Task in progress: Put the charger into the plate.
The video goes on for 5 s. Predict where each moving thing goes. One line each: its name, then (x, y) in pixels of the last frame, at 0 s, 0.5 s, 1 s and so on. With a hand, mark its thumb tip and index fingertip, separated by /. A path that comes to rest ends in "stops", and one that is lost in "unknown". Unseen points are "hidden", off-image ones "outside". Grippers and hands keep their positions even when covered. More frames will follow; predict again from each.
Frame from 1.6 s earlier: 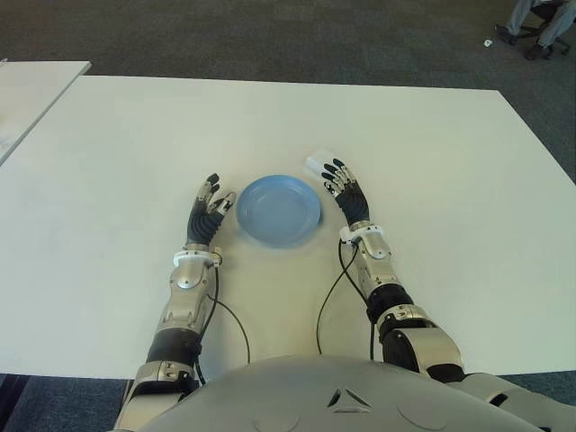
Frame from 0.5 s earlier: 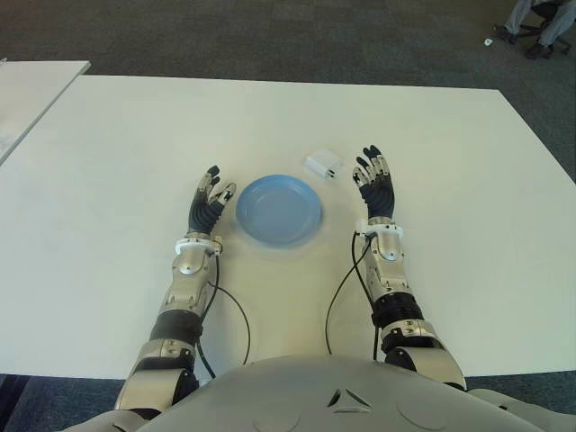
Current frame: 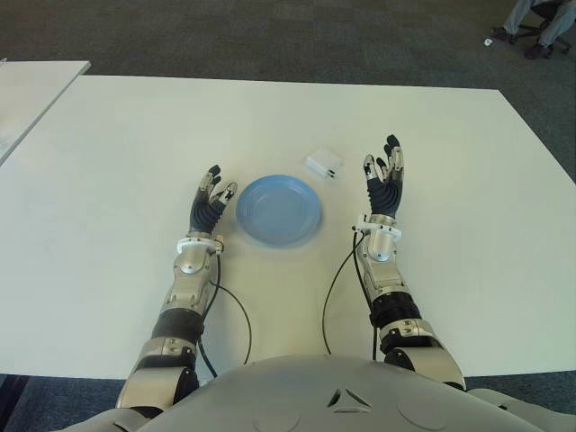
white charger: (323, 163) (323, 163) (323, 163) (323, 163) (323, 163) (323, 163) (323, 163) (317, 162) (309, 161) stops
left robot hand: (235, 184)/(217, 166) (239, 180)/(221, 163) (244, 177)/(225, 160) (248, 175)/(229, 158) (252, 175)/(233, 158) stops
right robot hand: (369, 156)/(392, 136) (357, 142)/(378, 123) (345, 128)/(365, 111) (336, 124)/(354, 106) (331, 133)/(347, 114) (330, 160)/(345, 142) (331, 179)/(343, 156) (331, 187)/(335, 161) (337, 190)/(327, 166) (346, 190)/(330, 167) (348, 189)/(334, 166)

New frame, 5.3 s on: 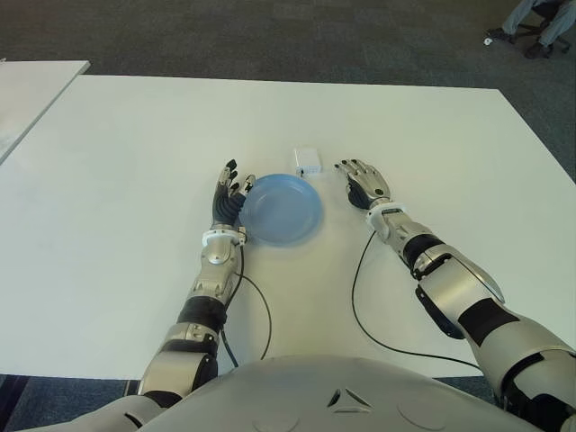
white charger: (308, 161) (308, 161) (308, 161) (308, 161) (308, 161) (308, 161) (307, 162) (306, 164) (305, 164) (303, 165) (322, 166)
right robot hand: (348, 189)/(336, 166) (342, 186)/(334, 160) (327, 185)/(327, 150) (314, 181)/(315, 139) (309, 180)/(306, 139) (309, 181)/(301, 145) (309, 185)/(297, 152) (308, 189)/(294, 158) (307, 186)/(294, 156) (305, 183)/(293, 154) (324, 188)/(316, 150)

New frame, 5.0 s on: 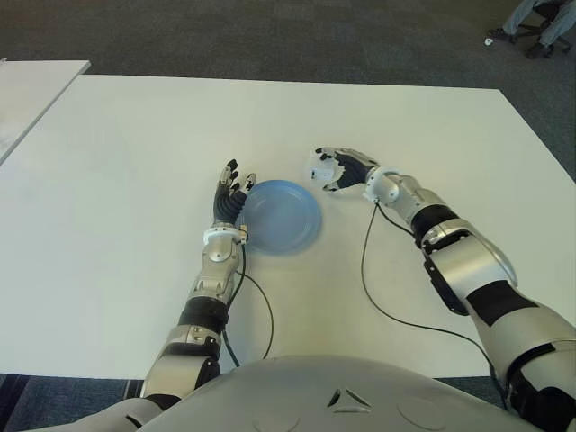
white charger: (322, 166) (345, 172) (367, 187) (378, 200) (384, 210) (387, 219) (384, 220) (381, 219) stops
right robot hand: (324, 188)/(316, 150) (349, 193)/(337, 156) (364, 198)/(352, 160) (372, 207)/(360, 166) (375, 220)/(364, 173) (377, 229)/(366, 179) (371, 229)/(364, 177) (371, 218)/(365, 164) (374, 202)/(367, 146) stops

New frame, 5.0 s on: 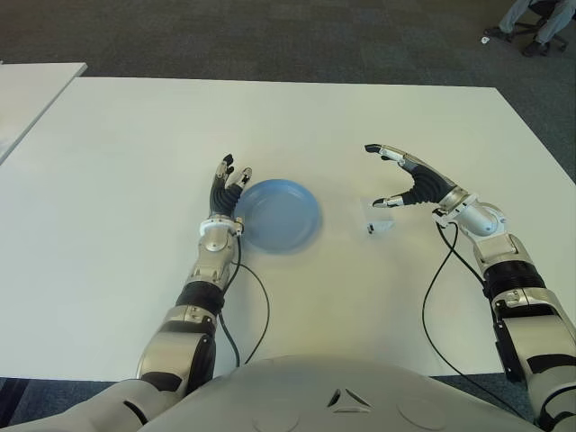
white charger: (378, 217) (378, 217) (377, 216) (375, 215) (370, 216) (368, 217) stops
right robot hand: (373, 203)/(364, 147) (372, 211)/(364, 163) (369, 202)/(364, 174) (362, 207)/(362, 180) (359, 212)/(359, 180) (361, 208)/(360, 176) (363, 204)/(361, 172) (367, 197)/(363, 167) (373, 185)/(368, 159) (372, 176)/(368, 145) (363, 184)/(365, 152)

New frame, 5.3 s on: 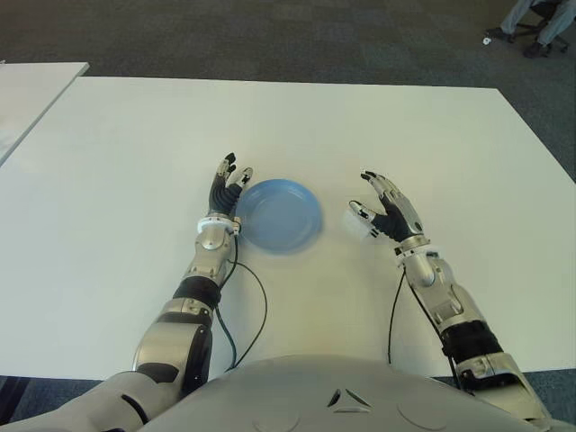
right robot hand: (350, 203)/(362, 175) (349, 212)/(364, 185) (348, 219)/(366, 193) (347, 216)/(364, 190) (345, 212)/(363, 187) (344, 209)/(362, 184) (344, 204)/(363, 179) (343, 201)/(362, 176) (344, 198)/(364, 174) (345, 203)/(364, 180) (343, 215)/(360, 193)

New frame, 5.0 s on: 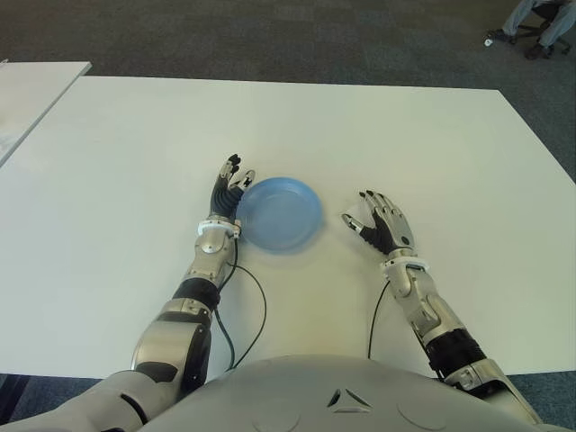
white charger: (364, 218) (365, 221) (366, 223) (368, 226) (371, 230) (374, 234) stops
right robot hand: (343, 215)/(360, 193) (345, 225)/(361, 200) (346, 227)/(361, 202) (348, 230)/(364, 205) (353, 236)/(369, 209) (357, 242)/(374, 213) (361, 248)/(380, 215) (365, 253)/(387, 215) (367, 255)/(392, 216) (365, 251)/(391, 216) (364, 249)/(391, 212)

